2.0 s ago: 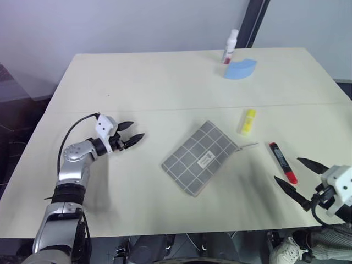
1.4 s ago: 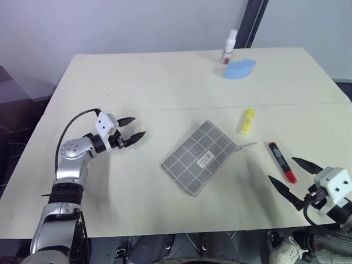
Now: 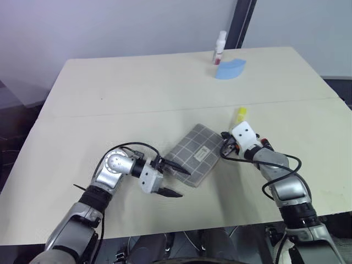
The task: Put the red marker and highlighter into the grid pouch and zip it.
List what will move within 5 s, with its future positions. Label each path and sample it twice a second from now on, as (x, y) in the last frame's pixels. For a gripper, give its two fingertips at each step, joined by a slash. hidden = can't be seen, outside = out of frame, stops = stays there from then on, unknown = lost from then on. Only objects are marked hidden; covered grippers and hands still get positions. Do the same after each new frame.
gray grid pouch: (194, 155) (198, 152) (188, 135) (189, 133) (193, 142) (193, 140) (193, 138) (194, 139) (193, 137) (194, 139) (192, 138)
left gripper: (191, 174)/(183, 196) (194, 172)/(187, 177) (182, 149)/(176, 155) (179, 143)/(173, 149) (182, 155)/(174, 161) (183, 152)/(177, 164) (182, 139)/(183, 167) (186, 150)/(186, 157) (184, 150)/(183, 155) (183, 150)/(181, 155) (179, 149)/(177, 154)
right gripper: (221, 134)/(224, 132) (227, 134)/(229, 132) (229, 139)/(241, 132) (223, 143)/(242, 126) (214, 147)/(224, 130) (211, 144)/(212, 134) (213, 141)/(214, 136) (213, 141)/(213, 137) (207, 147)/(217, 130) (217, 150)/(233, 134) (217, 148)/(229, 137)

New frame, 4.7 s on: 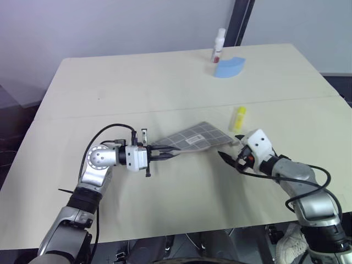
gray grid pouch: (194, 138) (190, 137) (189, 136) (189, 134) (189, 131) (185, 126) (184, 121) (186, 117) (188, 116) (190, 114) (192, 122)
yellow highlighter: (240, 120) (239, 120) (239, 119) (239, 119) (239, 119) (239, 119) (239, 119) (237, 119) (230, 120) (225, 122) (212, 130)
left gripper: (181, 149)/(179, 154) (178, 149)/(176, 154) (177, 148)/(175, 154) (181, 147)/(177, 154) (180, 143)/(176, 149) (176, 136)/(173, 142) (174, 129)/(172, 136) (175, 125)/(174, 131) (176, 122)/(175, 128) (177, 120)/(176, 125) (179, 126)/(176, 133)
right gripper: (217, 151)/(234, 136) (216, 146)/(225, 138) (207, 145)/(210, 142) (187, 151)/(191, 148) (185, 155)/(192, 147) (205, 154)/(222, 138) (220, 138)/(240, 129) (230, 129)/(242, 127) (229, 130)/(238, 126) (227, 133)/(235, 126) (213, 138)/(219, 129)

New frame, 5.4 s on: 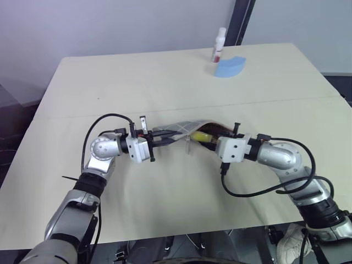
gray grid pouch: (193, 131) (195, 131) (199, 130) (200, 130) (201, 132) (205, 138) (211, 140) (215, 133) (213, 130) (212, 129) (214, 132)
red and black marker: hidden hidden (272, 157) (269, 152) (246, 144) (226, 147) (207, 145) hidden hidden hidden hidden
left gripper: (183, 133)/(178, 140) (183, 134)/(179, 141) (184, 135)/(180, 142) (183, 135)/(180, 142) (185, 137)/(181, 144) (192, 141)/(186, 148) (198, 143)/(192, 149) (200, 140)/(195, 146) (202, 138)/(197, 144) (198, 134)/(195, 142) (175, 123)/(180, 136)
right gripper: (196, 141)/(200, 130) (223, 151)/(232, 144) (258, 164)/(272, 161) (271, 165)/(281, 162) (253, 156)/(260, 150) (233, 154)/(240, 147) (211, 160)/(221, 148) (210, 184)/(223, 167) (207, 161)/(218, 153) (219, 151)/(223, 148) (263, 157)/(269, 152)

